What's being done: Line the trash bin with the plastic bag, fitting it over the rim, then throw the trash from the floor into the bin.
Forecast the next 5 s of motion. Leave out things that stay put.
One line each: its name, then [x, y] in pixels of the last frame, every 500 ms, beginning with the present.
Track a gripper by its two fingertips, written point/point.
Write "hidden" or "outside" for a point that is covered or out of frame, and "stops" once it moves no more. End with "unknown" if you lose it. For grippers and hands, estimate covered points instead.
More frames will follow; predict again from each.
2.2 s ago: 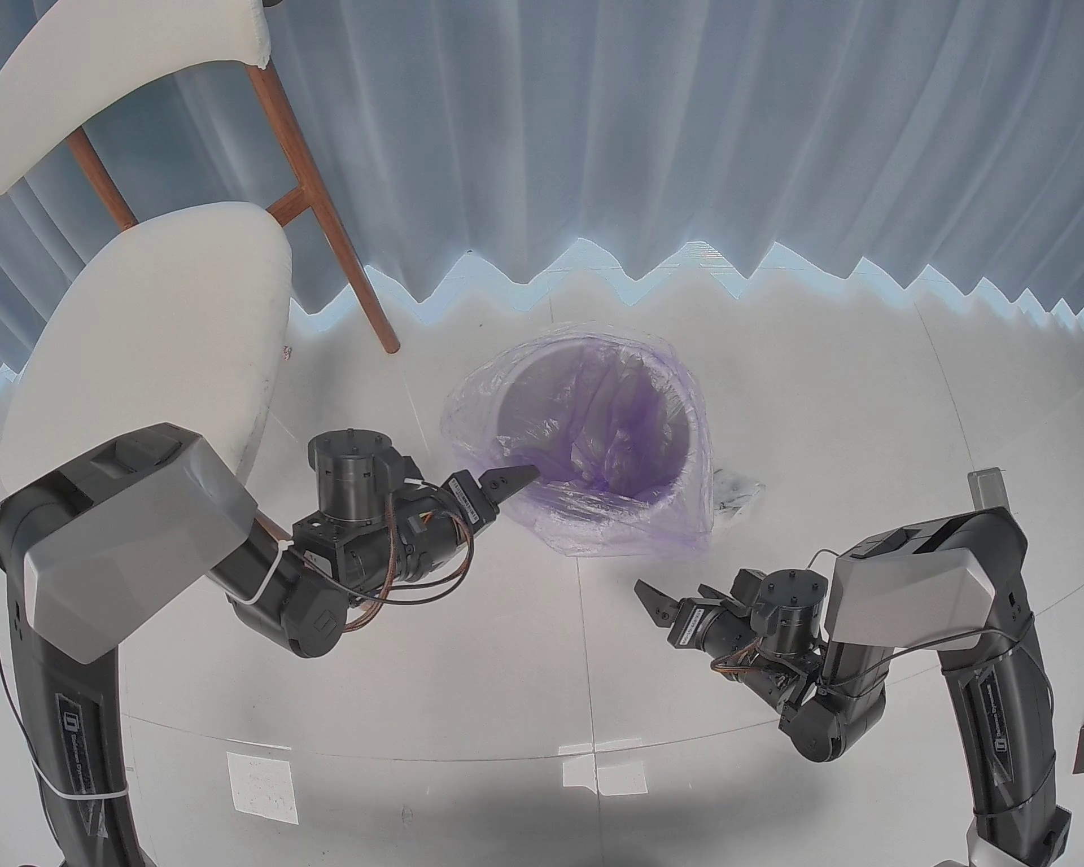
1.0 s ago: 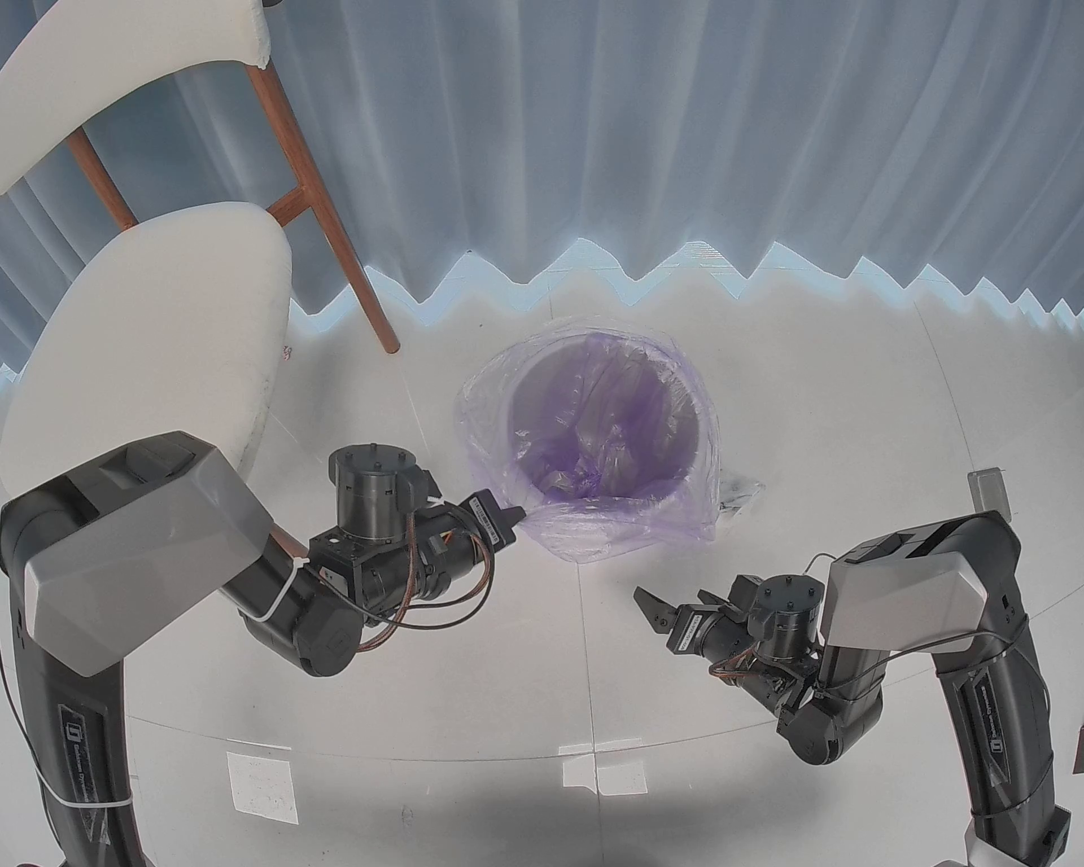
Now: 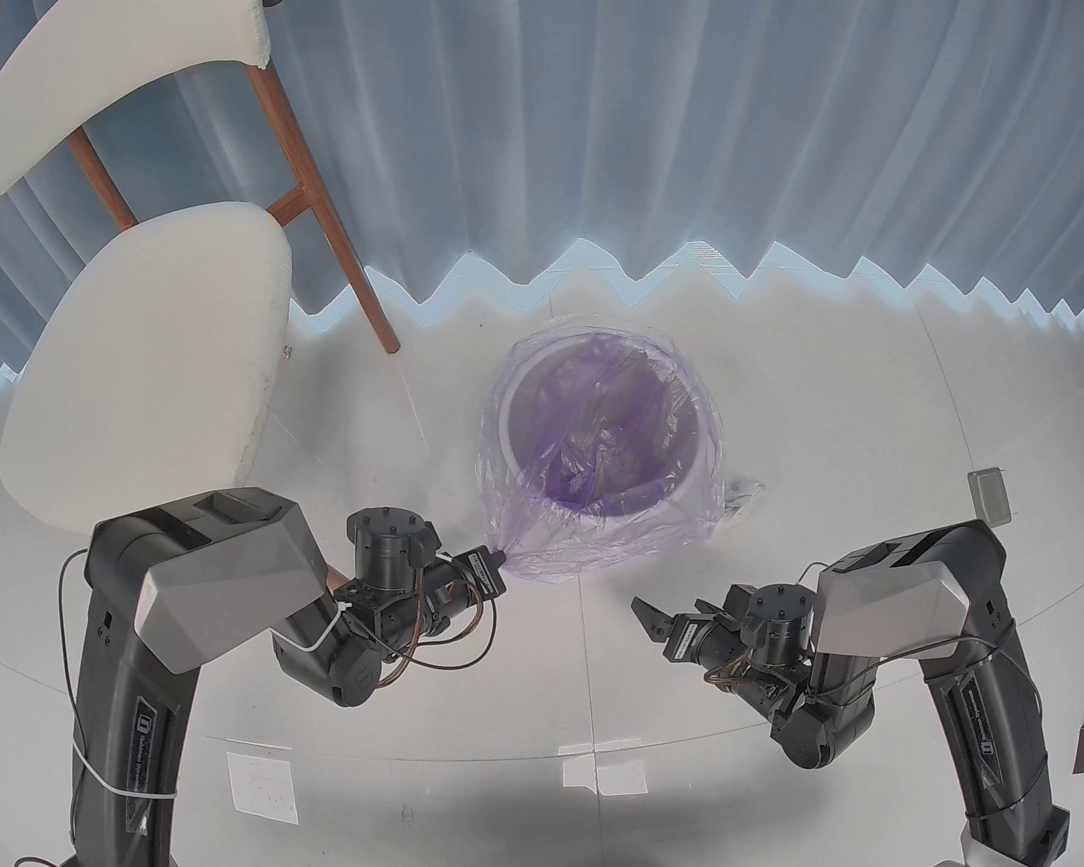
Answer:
purple plastic bag: [600, 449] [598, 446] [596, 444] [597, 451] [601, 497] [598, 508] [598, 508] [596, 507] [595, 504] [595, 507] [600, 515]
crumpled white trash: [727, 498] [727, 498] [727, 498] [727, 504] [732, 547] [733, 559] stops
robot's left gripper: [498, 557]/[501, 556] [488, 542]/[491, 540] [470, 549]/[517, 525] [458, 495]/[529, 493] [450, 434]/[532, 427] [457, 395]/[537, 413] [451, 400]/[526, 415] [449, 402]/[522, 405] [448, 395]/[510, 392] [478, 413]/[481, 413] [485, 456]/[488, 456]

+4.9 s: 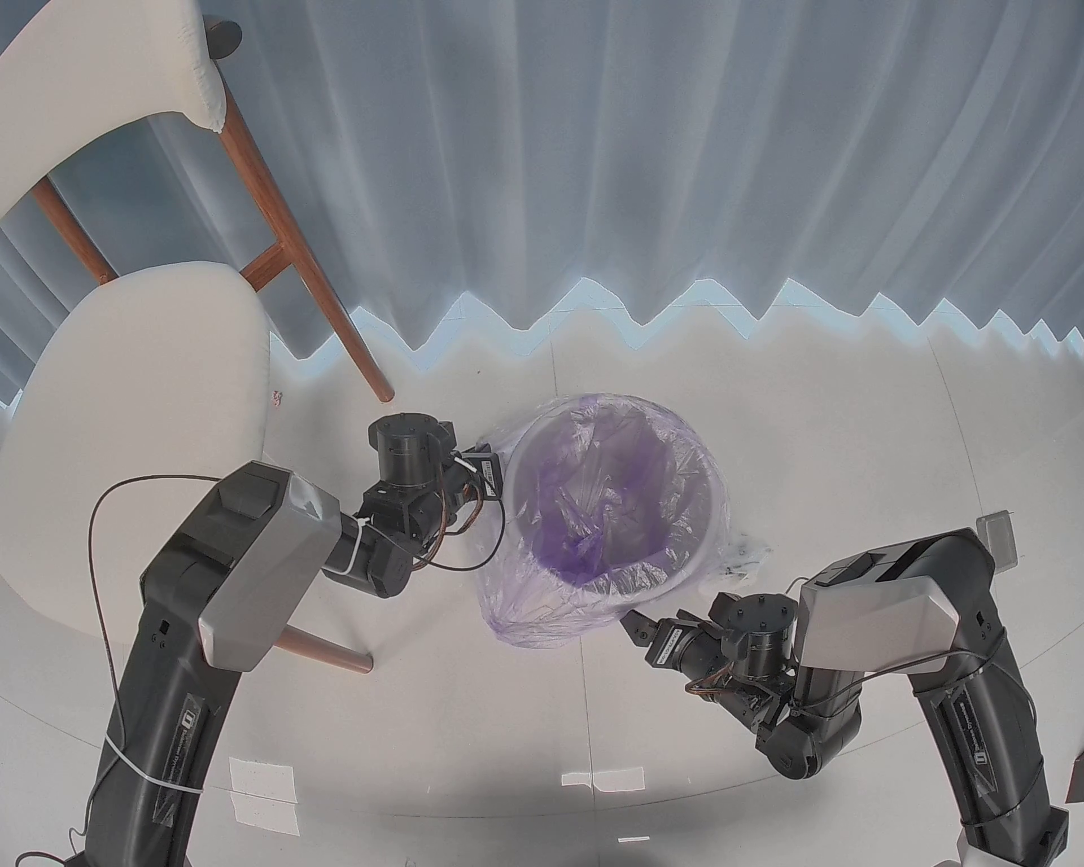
purple plastic bag: [600, 515] [600, 516] [600, 515] [598, 515] [598, 515] [598, 515] [598, 486] [598, 452] [593, 425] [595, 424] [596, 453]
crumpled white trash: [733, 559] [733, 559] [733, 559] [733, 559] [733, 559] [733, 565] [729, 545] [724, 521] [718, 498] [718, 496] [722, 518]
robot's left gripper: [483, 451]/[487, 451] [478, 467]/[481, 467] [437, 468]/[502, 456] [412, 468]/[475, 437] [423, 369]/[493, 323] [451, 310]/[530, 258] [471, 342]/[547, 304] [471, 368]/[538, 328] [444, 331]/[505, 287] [434, 352]/[506, 337] [436, 358]/[507, 350]
robot's right gripper: [619, 611]/[678, 620] [619, 616]/[678, 624] [619, 617]/[678, 625] [619, 619]/[678, 628] [622, 617]/[681, 628] [645, 618]/[708, 619] [650, 607]/[714, 609] [678, 514]/[737, 529] [701, 419]/[753, 434] [703, 403]/[751, 414] [703, 411]/[750, 422]

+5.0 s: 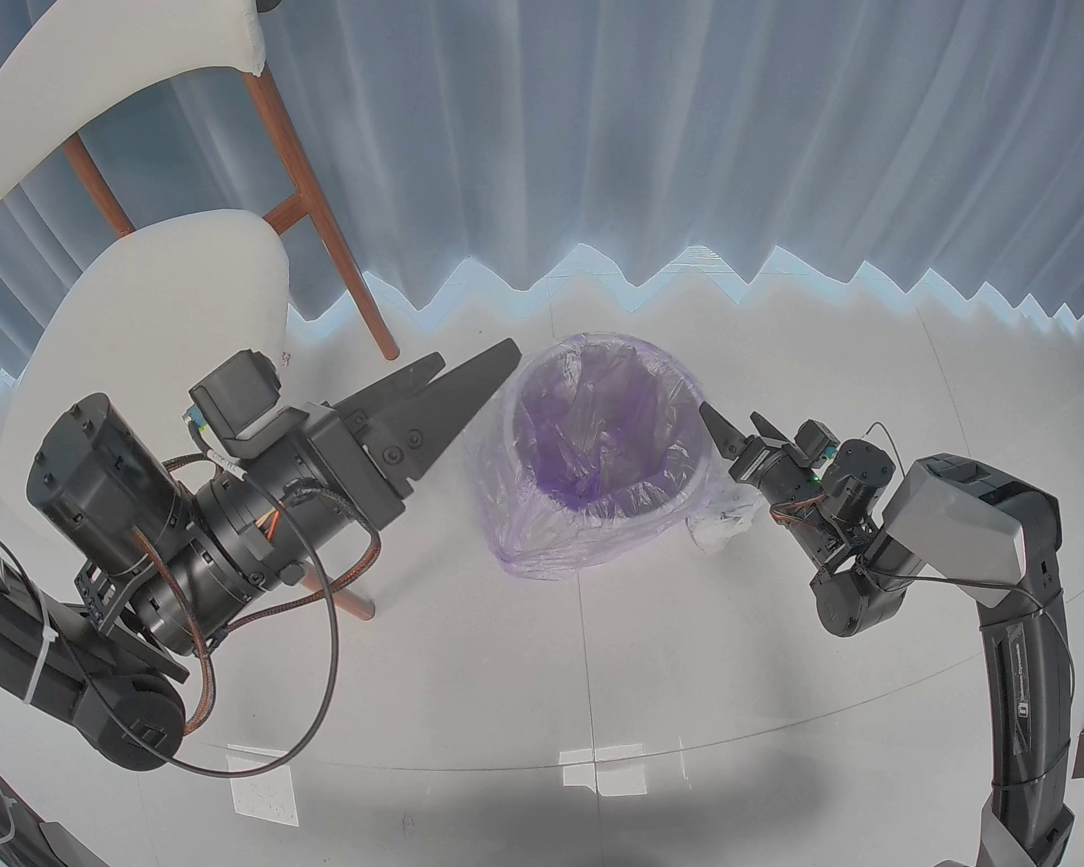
robot's left gripper: [437, 359]/[508, 351] [441, 368]/[513, 362] [443, 375]/[515, 371] [443, 375]/[517, 373] [445, 382]/[523, 387] [452, 394]/[531, 402] [456, 400]/[535, 410] [461, 410]/[541, 421] [464, 420]/[549, 443] stops
robot's right gripper: [703, 412]/[750, 423] [718, 419]/[728, 421] [732, 428]/[735, 429] [743, 431]/[750, 433] [706, 422]/[752, 432] [702, 408]/[748, 419] [693, 417]/[740, 426] [716, 422]/[719, 422] [716, 419]/[718, 419] [718, 408]/[721, 408] [737, 400]/[739, 401]

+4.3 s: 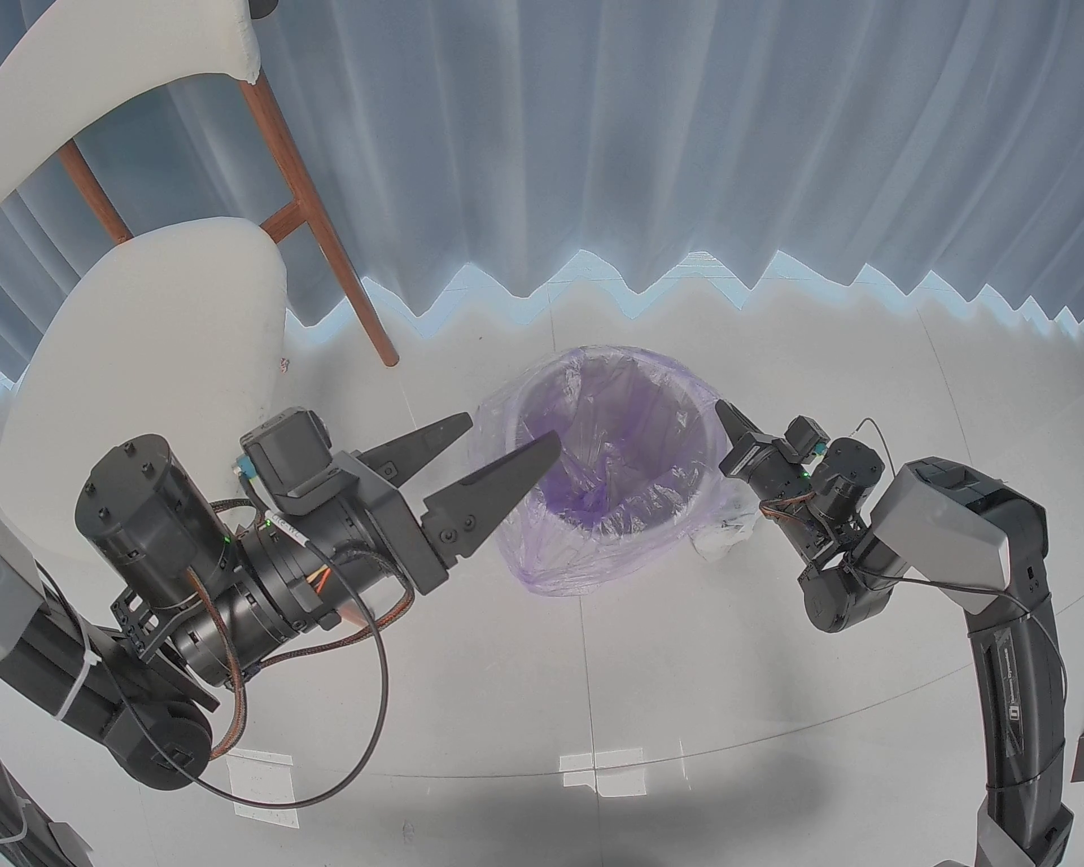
robot's left gripper: [465, 419]/[550, 441] [465, 421]/[550, 443] [465, 424]/[550, 448] [467, 427]/[552, 452] [471, 430]/[557, 455] [470, 434]/[556, 459] [471, 435]/[557, 461] [473, 436]/[560, 463] [474, 438]/[561, 465] [468, 422]/[553, 445] [468, 415]/[552, 437]
robot's right gripper: [717, 411]/[720, 412] [727, 402]/[729, 404] [728, 406]/[731, 407] [703, 399]/[738, 421] [721, 396]/[751, 417] [734, 410]/[736, 411] [729, 434]/[731, 436] [712, 479]/[714, 480] [707, 498]/[709, 499] [712, 484]/[717, 486] [725, 446]/[759, 469]

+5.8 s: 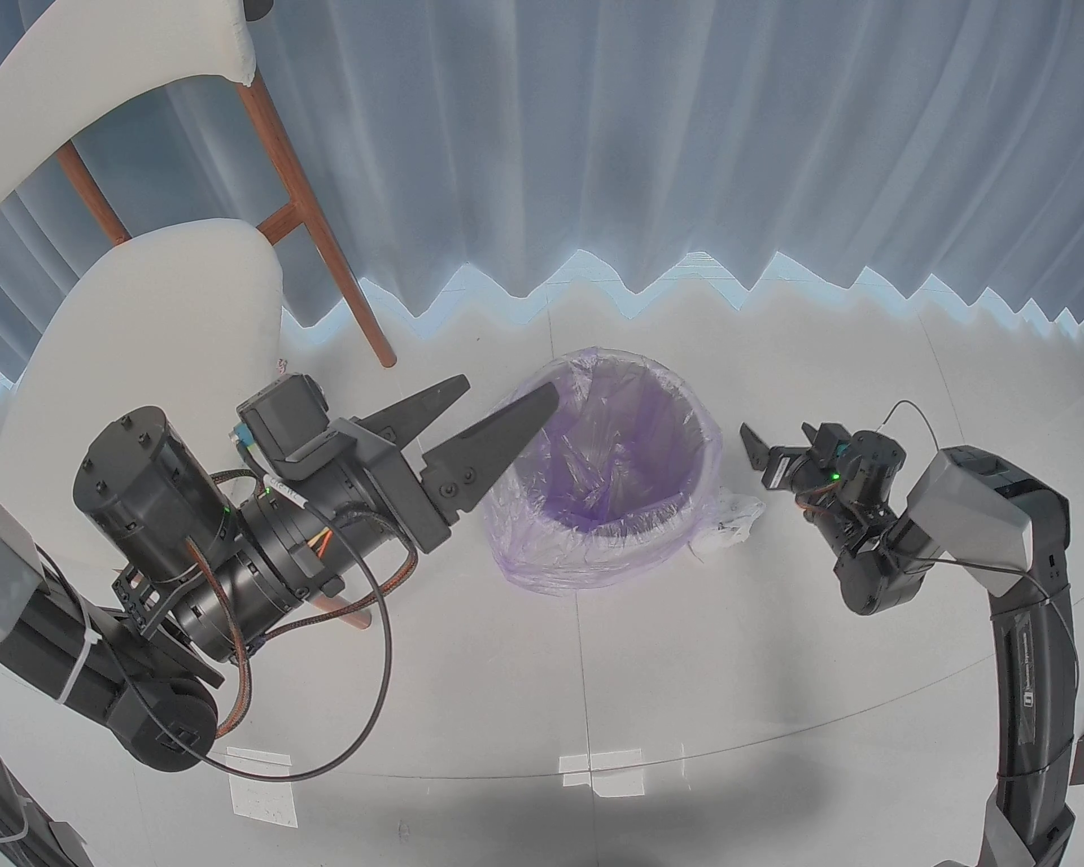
purple plastic bag: [603, 471] [550, 474] [515, 480] [513, 484] [513, 484] [513, 484] [511, 484] [524, 484] [559, 484] [573, 491] [575, 489]
crumpled white trash: [723, 525] [676, 526] [644, 530] [641, 537] [640, 545] [674, 446] [660, 348] [597, 341] [576, 394] [587, 455] [591, 490]
robot's left gripper: [462, 382]/[547, 393] [457, 372]/[542, 380] [451, 379]/[538, 395] [452, 382]/[539, 399] [452, 382]/[540, 398] [446, 368]/[535, 383] [432, 338]/[519, 348] [397, 306]/[479, 309] [397, 302]/[480, 306] [403, 310]/[486, 317] [404, 311]/[489, 320]
robot's right gripper: [741, 435]/[798, 435] [707, 482]/[764, 477] [670, 489]/[728, 483] [641, 525]/[699, 515] [667, 515]/[671, 515] [704, 410]/[708, 410] [689, 271]/[693, 272] [613, 287]/[619, 287] [590, 349]/[595, 349] [608, 414]/[613, 413] [589, 431]/[622, 426]

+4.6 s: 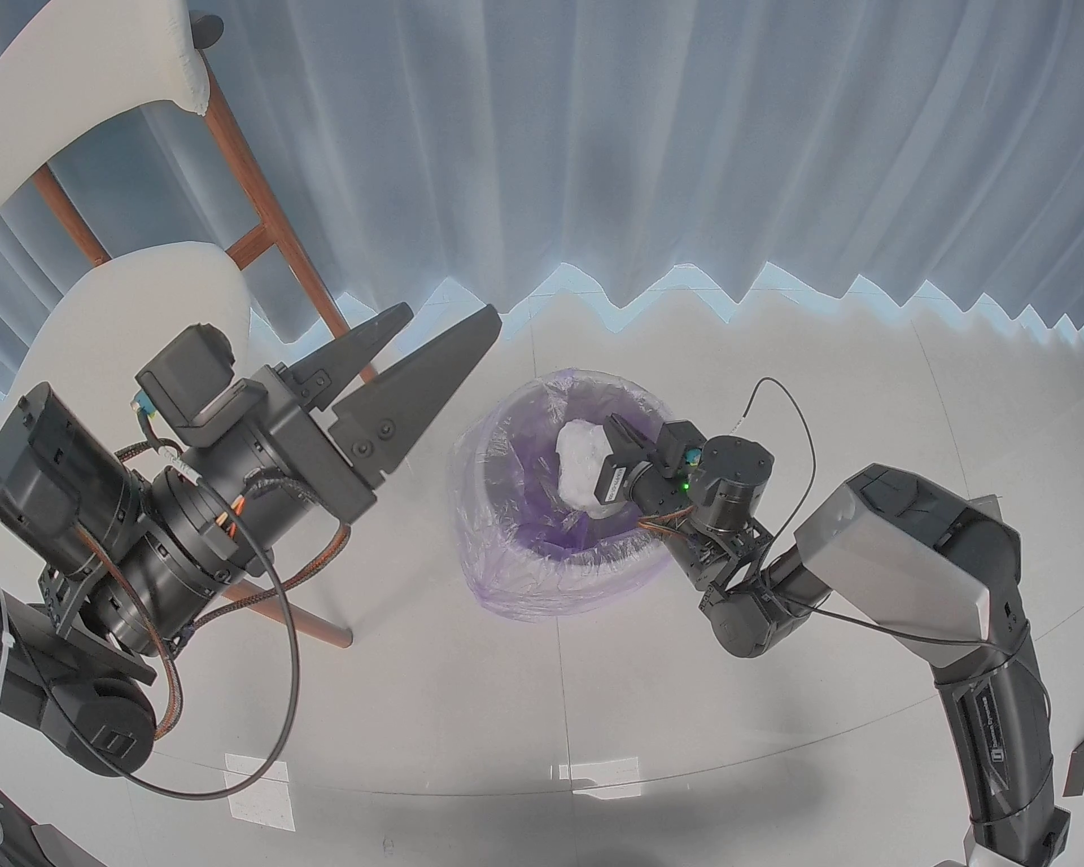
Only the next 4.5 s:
crumpled white trash: [591, 467] [591, 496] stops
robot's left gripper: [404, 311]/[487, 318] [404, 310]/[490, 321] [370, 273]/[456, 280] [216, 291]/[276, 283] [20, 473]/[37, 510] [80, 735]/[159, 806] [73, 741]/[156, 794] stops
robot's right gripper: [607, 427]/[612, 426] [576, 426]/[636, 418] [636, 364]/[719, 360] [862, 355]/[932, 356] [1065, 508]/outside [1072, 672]/outside [1009, 735]/[1059, 684] [1013, 728]/[1070, 687] [1008, 743]/[1064, 691] [1005, 748]/[1062, 693]

